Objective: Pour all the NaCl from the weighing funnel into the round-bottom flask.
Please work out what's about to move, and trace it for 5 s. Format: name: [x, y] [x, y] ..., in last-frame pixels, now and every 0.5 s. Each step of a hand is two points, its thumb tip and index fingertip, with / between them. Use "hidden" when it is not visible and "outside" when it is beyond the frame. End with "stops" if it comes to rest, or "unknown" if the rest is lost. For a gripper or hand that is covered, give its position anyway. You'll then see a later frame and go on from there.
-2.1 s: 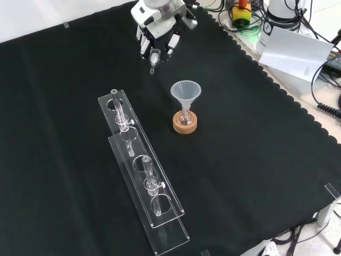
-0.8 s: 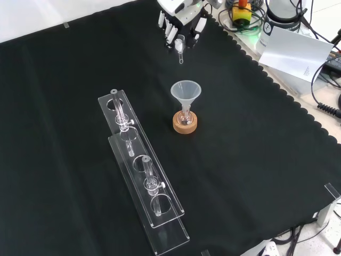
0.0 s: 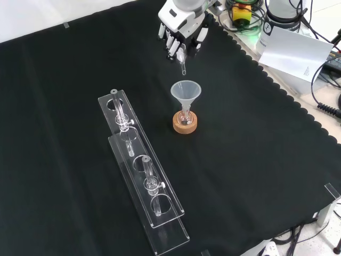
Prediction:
glass weighing funnel: [182, 57] [182, 62] [184, 64] [185, 64] [186, 64] [186, 66] [186, 67] [184, 68] stops
five-fingered robot hand: [191, 54]/[172, 59] [192, 59]/[172, 65] [193, 59]/[173, 66] [194, 60]/[174, 67] [195, 59]/[175, 67] [195, 60]/[175, 69] [194, 61]/[175, 71] [193, 62]/[174, 72] stops

